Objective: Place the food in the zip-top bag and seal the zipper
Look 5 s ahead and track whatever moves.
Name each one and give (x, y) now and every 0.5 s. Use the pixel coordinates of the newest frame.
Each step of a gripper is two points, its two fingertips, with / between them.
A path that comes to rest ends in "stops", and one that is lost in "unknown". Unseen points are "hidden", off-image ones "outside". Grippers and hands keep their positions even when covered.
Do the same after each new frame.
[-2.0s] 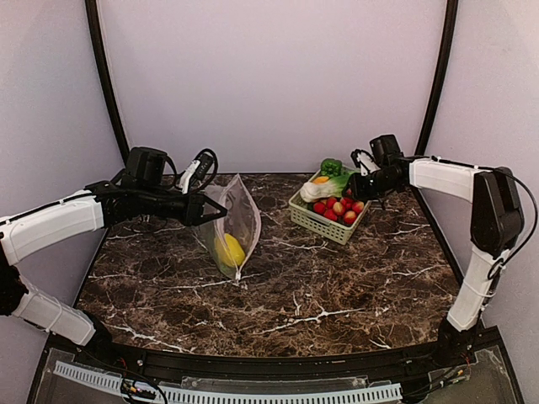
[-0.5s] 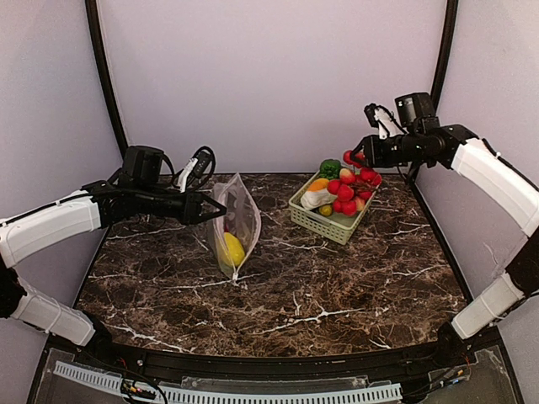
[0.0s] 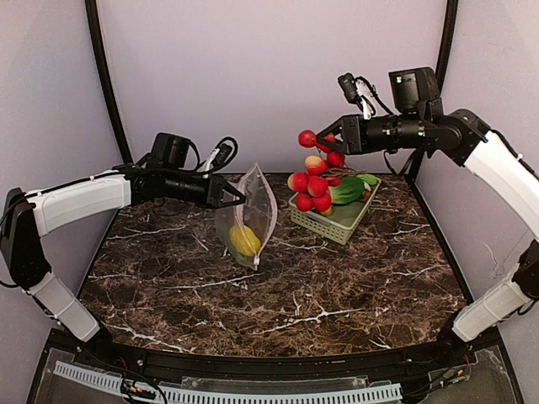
clear zip-top bag: (247, 218) (248, 220) (253, 219) (249, 222) (233, 238) (221, 231) (218, 234) (217, 236) stops
bunch of red lychees: (315, 175) (281, 185) (266, 214) (263, 220) (269, 219) (291, 193) (319, 197) (335, 211) stops
left gripper: (246, 198)/(246, 201) (249, 199)/(249, 203) (251, 196)/(251, 198) (252, 194)/(252, 197) (253, 199)/(253, 202) (236, 201)/(236, 204) (233, 206)/(233, 210) (231, 210)/(230, 214) stops
right gripper: (316, 137)/(317, 141) (282, 148)/(283, 151) (261, 185)/(262, 189) (258, 193)/(259, 197) (257, 192)/(258, 195) (286, 163)/(287, 166) (315, 165)/(317, 169) (333, 186)/(335, 189) (338, 189)/(340, 196) (353, 218)/(354, 225) (351, 217)/(353, 224)

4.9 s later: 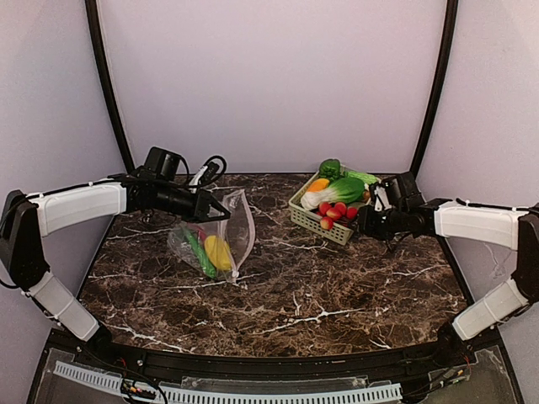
clear zip-top bag: (216, 238) (216, 238) (217, 237) (218, 236) (218, 236) (219, 235) (232, 233) (254, 238) (253, 238) (247, 236) (237, 234)
bunch of red lychees: (337, 214) (336, 214) (335, 213) (334, 212) (334, 212) (342, 198) (339, 178) (296, 200) (271, 223) (275, 230) (276, 231)
left gripper: (230, 215)/(230, 217) (229, 214)/(229, 217) (229, 212)/(229, 216) (229, 210)/(228, 214) (229, 210)/(228, 214) (229, 210)/(228, 213) (237, 208)/(236, 211) (257, 210)/(256, 214) stops
right gripper: (351, 217)/(353, 225) (349, 215)/(351, 223) (347, 213)/(349, 221) (344, 212)/(346, 219) (346, 211)/(347, 215) (354, 190)/(355, 193) (357, 170)/(357, 174) (322, 190)/(322, 194) (294, 213)/(294, 216) (294, 220)/(294, 223) (289, 221)/(289, 224)

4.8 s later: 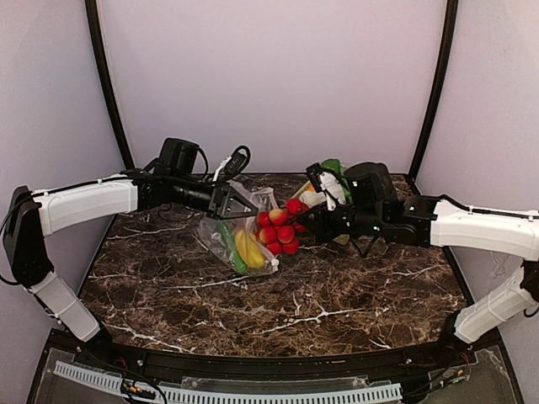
clear zip-top bag: (239, 232) (232, 236) (225, 239) (217, 242) (210, 244) (205, 242) (207, 244) (237, 242) (223, 264) (225, 269) (228, 269)
bunch of red lychees: (281, 228) (264, 237) (249, 244) (244, 245) (238, 246) (235, 247) (239, 243) (261, 233) (246, 259) (247, 265) (253, 264)
left gripper: (258, 210)/(257, 214) (258, 213)/(257, 217) (258, 216)/(257, 219) (257, 217)/(256, 221) (256, 219)/(256, 222) (257, 220)/(256, 224) (261, 221)/(260, 225) (267, 228)/(266, 231) (270, 239)/(269, 242) (269, 242)/(268, 245) (267, 243)/(266, 245)
right gripper: (296, 218)/(296, 221) (275, 226)/(275, 230) (256, 233)/(256, 237) (252, 235)/(253, 238) (248, 236)/(249, 239) (247, 234)/(248, 238) (255, 232)/(255, 235) (271, 222)/(271, 225) (264, 249)/(265, 253) (263, 252)/(264, 257) (276, 250)/(278, 255)

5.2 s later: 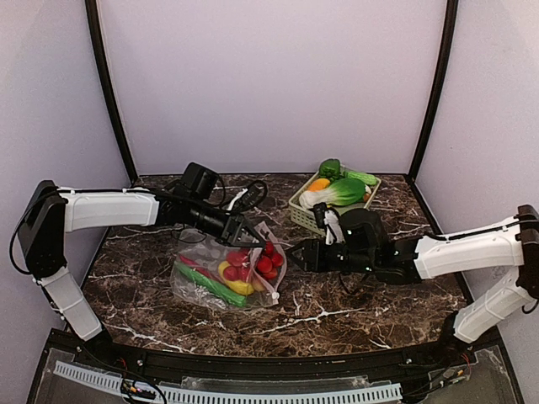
clear zip-top bag: (228, 269) (227, 270) (227, 270) (229, 260) (260, 210) (253, 222) stops
bunch of red lychees: (254, 264) (254, 264) (254, 264) (252, 257) (263, 221) (246, 228) (251, 233) (254, 235) stops
left gripper: (265, 243)/(264, 246) (265, 243)/(264, 246) (265, 243)/(264, 246) (258, 233)/(258, 237) (237, 174)/(237, 178) (241, 179)/(239, 183) (243, 178)/(237, 182) (246, 180)/(242, 185) (248, 190)/(246, 195) stops
right gripper: (286, 250)/(287, 255) (282, 266)/(283, 269) (278, 268)/(279, 271) (277, 254)/(278, 257) (273, 181)/(273, 184) (276, 200)/(276, 203) (273, 201)/(273, 204) (271, 193)/(271, 196) (269, 192)/(269, 195) (268, 194)/(268, 198) (272, 193)/(273, 197)

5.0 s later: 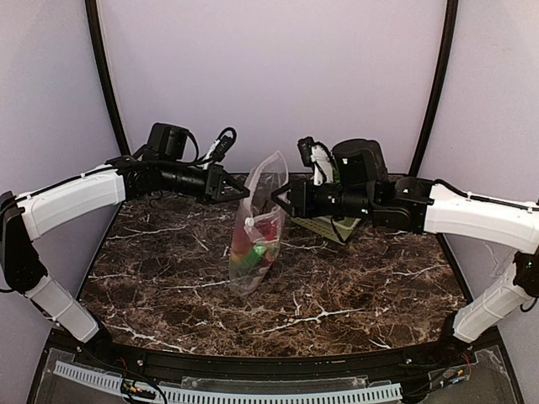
clear zip-top bag: (258, 224) (252, 223) (245, 222) stops
bunch of red lychees: (256, 236) (252, 236) (247, 237) stops
green bell pepper: (330, 169) (330, 169) (330, 169) (330, 169) (330, 169) (333, 162) (341, 141) (305, 121) (244, 155) (239, 177) (246, 196)
left gripper: (249, 192)/(249, 195) (239, 191)/(239, 194) (229, 189)/(229, 193) (222, 189)/(222, 192) stops
right gripper: (271, 194)/(272, 198) (290, 183)/(293, 187) (308, 173)/(314, 176) (318, 166)/(326, 170) (318, 169)/(329, 173) (325, 162)/(333, 166) (334, 140)/(338, 146) (302, 125)/(301, 131) (243, 162)/(241, 169) (237, 181)/(234, 189) (245, 182)/(243, 192)

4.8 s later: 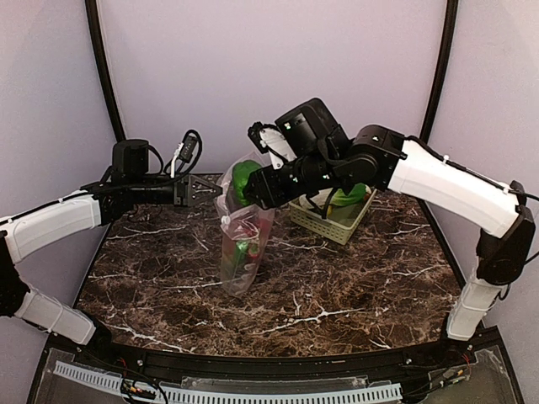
green bell pepper: (248, 182) (243, 226) (239, 236) stops
right gripper: (246, 184)/(243, 193) (243, 178)/(241, 192) (245, 172)/(244, 182) (286, 172)/(286, 181) (327, 173)/(329, 180) (368, 173)/(371, 179) (366, 167)/(374, 171) (361, 174)/(370, 179) (360, 180)/(369, 184) stops

